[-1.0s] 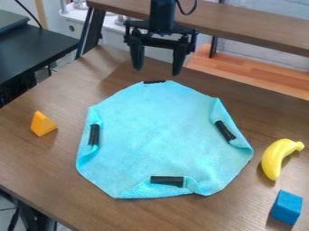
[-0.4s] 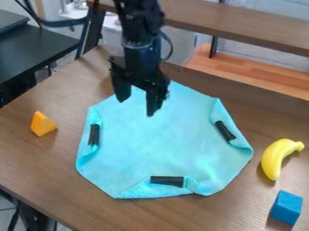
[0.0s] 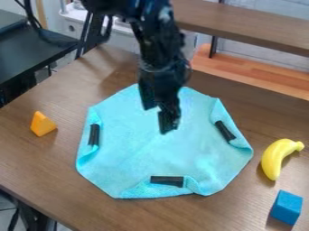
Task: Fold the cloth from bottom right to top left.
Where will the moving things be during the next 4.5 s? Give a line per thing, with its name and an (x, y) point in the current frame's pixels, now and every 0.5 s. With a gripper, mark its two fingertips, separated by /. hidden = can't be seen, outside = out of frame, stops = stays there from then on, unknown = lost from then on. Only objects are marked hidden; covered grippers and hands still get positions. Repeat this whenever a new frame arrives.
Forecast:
turquoise cloth: (161, 141) (161, 141) (161, 141) (161, 141) (160, 139) (157, 133) (155, 126) (151, 120) (144, 114) (137, 109)
black robot gripper: (147, 109)/(164, 134) (160, 143)/(173, 172) (164, 167)/(174, 197) (158, 180)/(165, 200) (154, 178)/(158, 184) (140, 150)/(144, 154) (127, 121)/(131, 124) (124, 105)/(128, 108) (117, 96)/(121, 98) (110, 87)/(115, 88)

